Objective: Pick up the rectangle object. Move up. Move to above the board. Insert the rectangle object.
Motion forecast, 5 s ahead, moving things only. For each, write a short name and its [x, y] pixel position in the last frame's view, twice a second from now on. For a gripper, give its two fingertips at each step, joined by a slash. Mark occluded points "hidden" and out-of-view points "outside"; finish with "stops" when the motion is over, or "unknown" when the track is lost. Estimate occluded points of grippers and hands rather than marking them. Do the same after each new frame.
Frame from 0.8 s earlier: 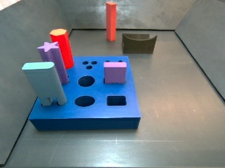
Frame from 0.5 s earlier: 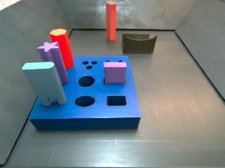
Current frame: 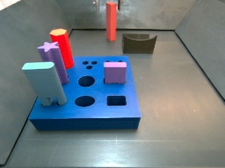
red rectangular peg: [111, 21] [111, 21] [112, 21] [114, 21] [115, 18] [115, 8] [112, 1] [109, 0] [106, 0] [104, 0] [104, 0]
gripper: [119, 10]/[100, 12] [121, 14]/[103, 16] [117, 14]/[109, 15] [118, 15]/[110, 16] [120, 10]/[112, 11] outside/[111, 0] outside outside outside outside outside

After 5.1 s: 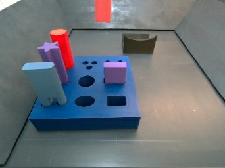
red rectangular peg: [103, 0] [105, 1] [105, 8] [108, 22] [110, 36] [113, 48] [114, 59] [116, 69] [119, 76] [122, 81] [125, 85]
blue board with holes: [86, 92] [86, 92] [86, 92] [86, 92] [86, 92] [86, 92] [86, 92] [86, 92] [88, 93] [91, 92] [94, 92]
light blue two-pronged peg: [45, 84] [45, 84] [45, 84] [45, 84] [45, 84] [45, 84] [45, 84] [44, 84] [46, 83] [49, 82] [52, 80]
purple star peg: [54, 63] [54, 63] [54, 63] [54, 63] [54, 63] [54, 63] [54, 63] [54, 63] [56, 63] [60, 62] [65, 61]
red hexagonal peg: [62, 49] [62, 49] [62, 49] [62, 49] [62, 49] [62, 49] [62, 49] [62, 49] [65, 48] [70, 48] [75, 47]
gripper: outside outside outside outside [113, 22]/[109, 16] [120, 58]/[119, 48] [120, 66]/[119, 56] [119, 69]/[118, 58] [121, 69]/[119, 58] [126, 81]/[126, 69] [125, 88]/[127, 76]

